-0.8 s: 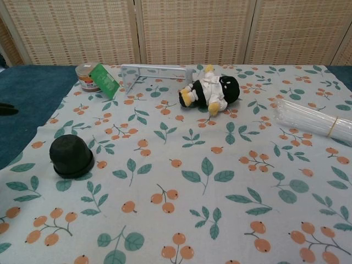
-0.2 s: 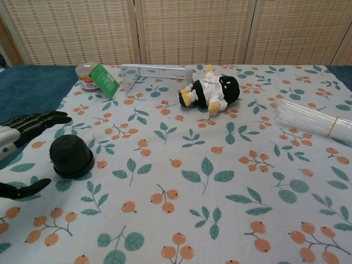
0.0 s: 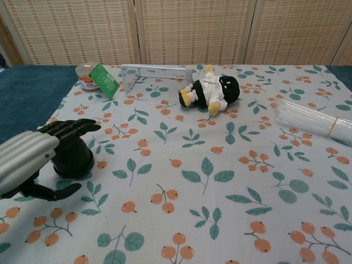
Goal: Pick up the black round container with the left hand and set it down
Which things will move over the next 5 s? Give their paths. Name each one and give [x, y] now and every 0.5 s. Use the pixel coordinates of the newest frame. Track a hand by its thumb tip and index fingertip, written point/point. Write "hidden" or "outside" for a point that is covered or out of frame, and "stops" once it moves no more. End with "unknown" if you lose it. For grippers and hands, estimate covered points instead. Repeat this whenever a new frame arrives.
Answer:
black dome-shaped dice cup: [70, 155] [71, 155] [70, 153] [67, 151] [58, 133] [38, 93] [29, 76] [43, 103] [63, 135] [67, 141] [69, 145]
black round base tray: [74, 164] [75, 164] [74, 163] [71, 159] [67, 139] [47, 88] [34, 67] [52, 107] [66, 144] [70, 149] [72, 154]
left robot hand: [80, 185]/[100, 127] [83, 185]/[102, 133] [78, 180]/[95, 133] [73, 175]/[89, 129] [65, 148]/[73, 111] [35, 88]/[49, 86] [13, 64]/[34, 79] [37, 110]/[43, 89] [62, 156]/[85, 120] [71, 163]/[87, 118] [67, 162]/[87, 116]

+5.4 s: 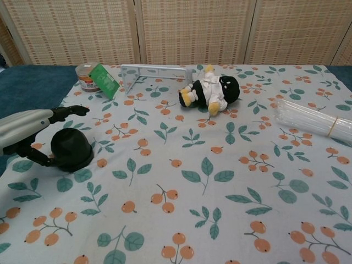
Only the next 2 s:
black dome-shaped dice cup: [71, 148] [70, 140] [52, 134] [44, 136] [47, 139]
left robot hand: [64, 162]/[86, 113] [63, 152]/[83, 122] [46, 141]/[65, 118] [37, 141]/[57, 107] [16, 132]/[31, 87]

